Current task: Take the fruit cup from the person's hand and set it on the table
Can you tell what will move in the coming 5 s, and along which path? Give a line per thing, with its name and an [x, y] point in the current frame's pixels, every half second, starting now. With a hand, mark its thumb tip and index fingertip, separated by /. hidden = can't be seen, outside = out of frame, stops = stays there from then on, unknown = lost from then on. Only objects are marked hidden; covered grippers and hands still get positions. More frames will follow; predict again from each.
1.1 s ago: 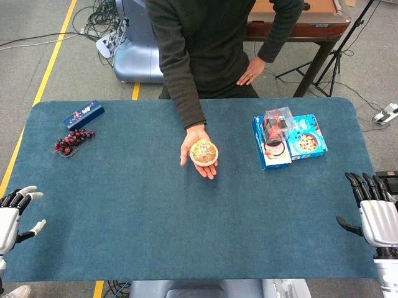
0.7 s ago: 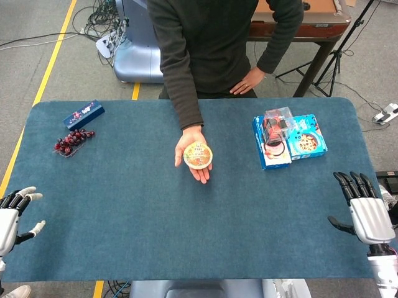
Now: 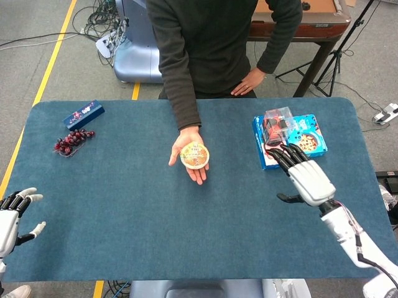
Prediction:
orange fruit cup: [195, 156] [195, 154] [195, 154] [195, 155] [194, 155] [197, 155] [219, 156] [242, 166] [236, 173] stops
left robot hand: [45, 223]/[43, 196] [41, 224]/[38, 198] [36, 226]/[33, 200] [33, 227]/[29, 201] [31, 227]/[27, 202] [31, 227]/[28, 202] [34, 226]/[30, 202] [39, 225]/[36, 201] stops
right robot hand: [277, 196]/[266, 150] [241, 182]/[226, 141] [212, 175]/[195, 136] [196, 172]/[179, 138] [193, 170]/[179, 143] [195, 168]/[184, 146] [215, 170]/[205, 147] [238, 179]/[229, 157] [234, 186]/[224, 166] [235, 189]/[224, 166] [249, 186]/[236, 152]

